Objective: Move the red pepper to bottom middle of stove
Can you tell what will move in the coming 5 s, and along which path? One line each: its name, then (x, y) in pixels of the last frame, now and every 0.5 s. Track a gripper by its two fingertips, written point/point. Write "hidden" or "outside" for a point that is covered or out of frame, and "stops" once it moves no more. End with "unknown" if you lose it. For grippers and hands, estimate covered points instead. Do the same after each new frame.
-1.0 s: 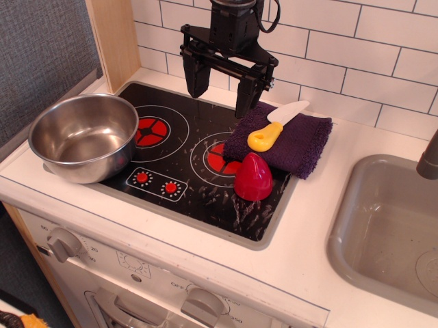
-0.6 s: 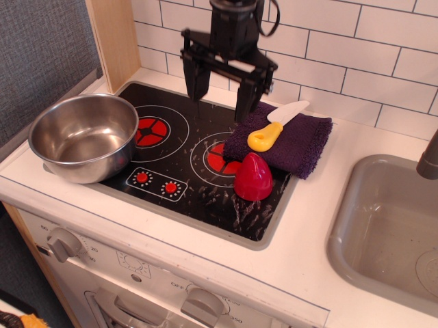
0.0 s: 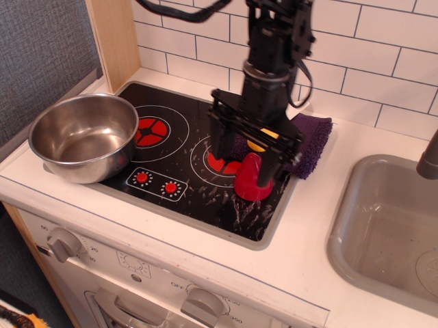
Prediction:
red toy pepper: (253, 178) (251, 177) (251, 171) (251, 170) (251, 170) (251, 170) (251, 170) (254, 171) (254, 170) (191, 175) (133, 200)
black robot gripper: (218, 159)/(262, 186) (222, 170)/(257, 193) (229, 157)/(248, 162) (223, 79)/(235, 84) (229, 140)/(259, 156) (225, 148)/(261, 167) (222, 156)/(263, 177) (228, 166)/(266, 184) (231, 167)/(265, 182) (218, 64)/(236, 69) (193, 55)/(201, 56)

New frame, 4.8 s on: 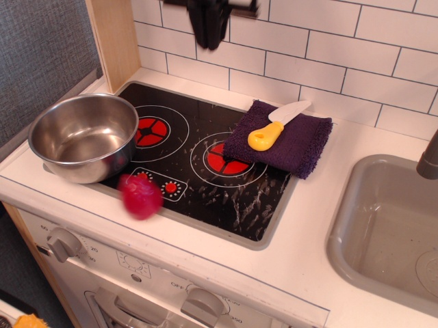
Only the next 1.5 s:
red toy pepper: (141, 196) (120, 205) (116, 207) (116, 207)
black robot gripper: (204, 48)/(212, 49) (178, 66)/(185, 67) (168, 71)/(196, 77) (164, 72)/(205, 81)

